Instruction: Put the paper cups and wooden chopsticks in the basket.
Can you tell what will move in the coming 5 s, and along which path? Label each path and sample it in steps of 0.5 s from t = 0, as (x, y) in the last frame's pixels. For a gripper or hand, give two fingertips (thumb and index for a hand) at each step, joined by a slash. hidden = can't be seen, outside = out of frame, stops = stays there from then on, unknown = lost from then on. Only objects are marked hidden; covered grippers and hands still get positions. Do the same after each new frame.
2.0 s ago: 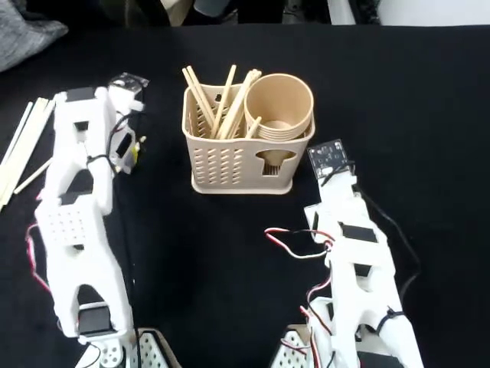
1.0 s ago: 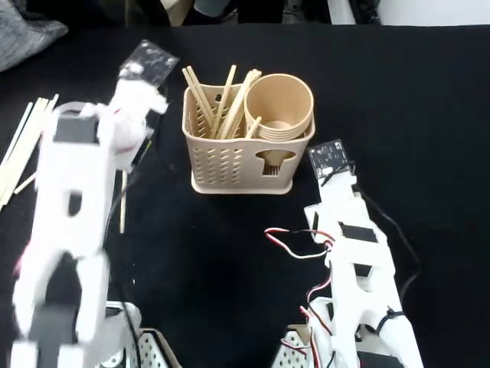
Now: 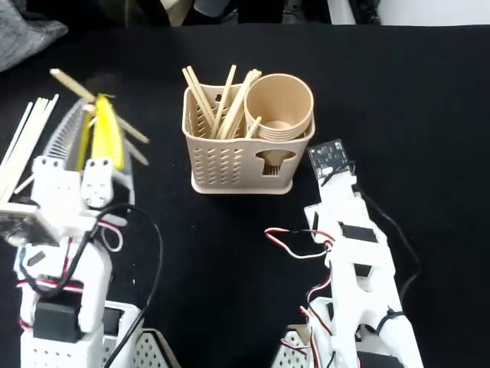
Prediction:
wooden chopstick: (100, 107) (120, 87) (191, 51) (205, 46) (218, 42) (212, 63) (226, 106) (229, 116) stops
wooden chopstick: (116, 136) (143, 119) (202, 103) (212, 87) (223, 71) (218, 98) (231, 134) (234, 141) stops
wooden chopstick: (64, 149) (64, 149) (64, 149) (64, 149) (64, 149) (64, 149) (64, 149) (64, 149) (64, 149) (60, 147) (51, 141)
left gripper: (88, 98)/(101, 95) (103, 84)/(123, 78) (188, 41)/(203, 44) (200, 21)/(216, 22) (213, 0)/(229, 0) (208, 36)/(223, 36) (195, 65)/(225, 70) (100, 108)/(134, 113) (31, 140)/(62, 144) (34, 151)/(58, 157) (43, 149)/(51, 153)

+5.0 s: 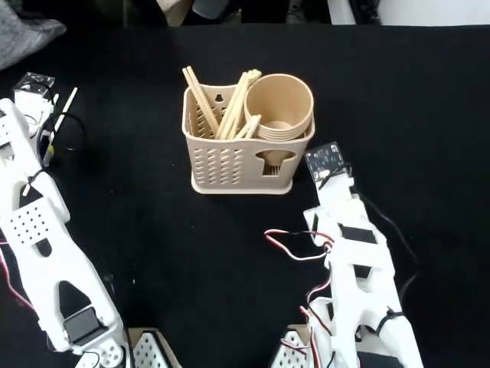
wooden chopstick: (51, 141) (31, 144) (38, 151) (42, 123) (46, 95) (76, 60) (92, 54) (164, 60) (207, 88) (233, 115) (231, 115)
left gripper: (43, 149)/(51, 153) (28, 146)/(36, 149) (34, 147)/(42, 151) (37, 127)/(48, 129) (41, 107)/(55, 108) (83, 79)/(97, 77) (106, 75)/(119, 72) (167, 73)/(178, 73) (190, 88)/(211, 89) (196, 109)/(228, 112) (38, 100)/(80, 96)

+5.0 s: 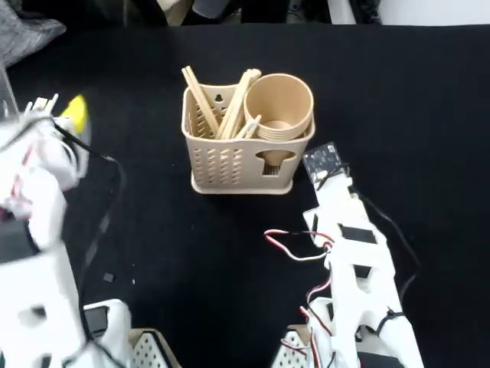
wooden chopstick: (31, 149) (31, 149) (31, 149) (31, 149) (35, 149) (55, 139) (101, 97) (105, 68) (153, 57) (183, 61) (194, 90)
wooden chopstick: (25, 155) (25, 155) (25, 155) (26, 156) (30, 158) (35, 161) hidden (35, 162) stops
left gripper: (38, 100)/(80, 96) (25, 135)/(59, 137) (17, 156)/(44, 161) (20, 155)/(37, 160) (30, 151)/(40, 154) (53, 138)/(63, 140) (97, 117)/(109, 118) (114, 97)/(130, 96) (154, 63)/(167, 60) (181, 72)/(195, 71) (201, 98)/(222, 101)

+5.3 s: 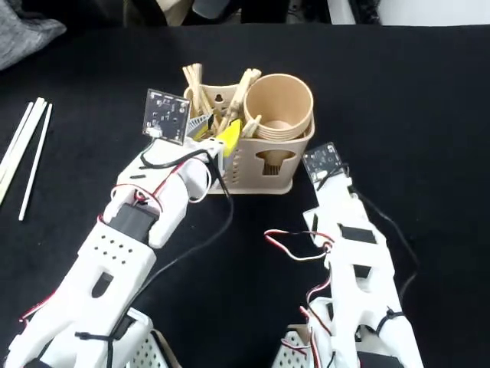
wooden chopstick: (199, 110) (210, 110) stops
left gripper: (213, 114)/(239, 120) (202, 127)/(219, 135) (171, 178)/(183, 185) (142, 224)/(149, 230) (127, 245)/(134, 251) (154, 264)/(164, 275) (155, 265)/(173, 289) (149, 265)/(161, 283) (150, 265)/(161, 282) (148, 267)/(157, 279) (144, 256)/(151, 264)
right gripper: (320, 199)/(329, 198) (320, 199)/(329, 198) (319, 206)/(328, 204) (318, 212)/(328, 210) (318, 216)/(328, 215) (318, 226)/(327, 224) (317, 234)/(326, 232) stops
human hand: outside outside outside outside (265, 351)/(231, 291) (164, 296)/(151, 263) (182, 309)/(151, 284) (173, 321)/(141, 281) (170, 318)/(144, 279) (164, 294)/(150, 272) (160, 280)/(153, 268)

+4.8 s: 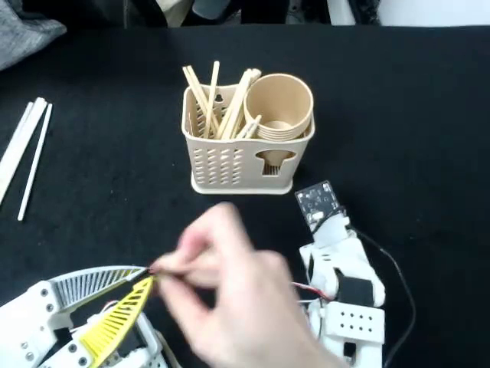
wooden chopstick: (35, 162) (35, 162) (35, 162) (35, 162) (35, 162) (35, 162) (35, 162) (36, 162) (44, 161) stops
wooden chopstick: (20, 156) (20, 156) (20, 156) (20, 156) (20, 156) (20, 156) (20, 156) (20, 157) (21, 160) (17, 165) (17, 166)
wooden chopstick: (18, 151) (18, 151) (18, 151) (18, 151) (18, 151) (18, 151) (18, 151) (17, 153) (17, 157) (14, 161) (13, 162)
left gripper: (147, 268)/(154, 277) (139, 237)/(147, 244) (132, 206)/(139, 211) (114, 176)/(123, 181) (59, 154)/(74, 160) (3, 132)/(24, 140) (8, 140)/(28, 147) (16, 148)/(30, 153) (36, 145)/(46, 148) (20, 128)/(32, 132) (3, 144)/(9, 149)

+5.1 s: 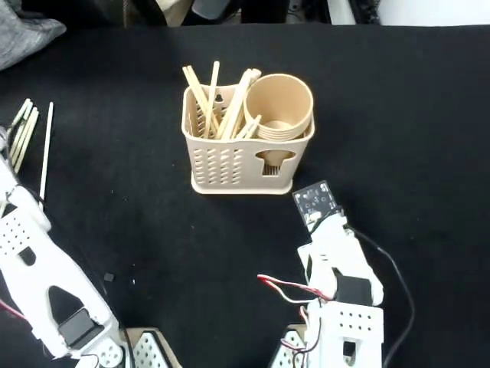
wooden chopstick: (45, 160) (49, 161) (72, 167) (101, 189) (99, 201) (96, 212) stops
wooden chopstick: (17, 166) (24, 166) (61, 173) (97, 192) (100, 194) (103, 195) stops
wooden chopstick: (13, 162) (21, 162) (56, 173) (88, 193) (88, 196) (87, 199) stops
wooden chopstick: (8, 156) (18, 159) (54, 172) (84, 191) (81, 194) (79, 197) (83, 197) (85, 193) (84, 184) stops
wooden chopstick: (2, 149) (15, 158) (51, 171) (81, 189) (79, 192) (77, 195) (80, 191) (83, 179) (87, 155) (107, 126) (107, 82)
left gripper: (0, 149)/(5, 154) (7, 153)/(17, 158) (43, 155)/(53, 159) (80, 164)/(91, 169) (87, 170)/(100, 178) (93, 175)/(108, 186) (102, 169)/(113, 177) (108, 153)/(116, 158) (109, 121)/(118, 125) (113, 98)/(125, 100) (97, 75)/(113, 73)

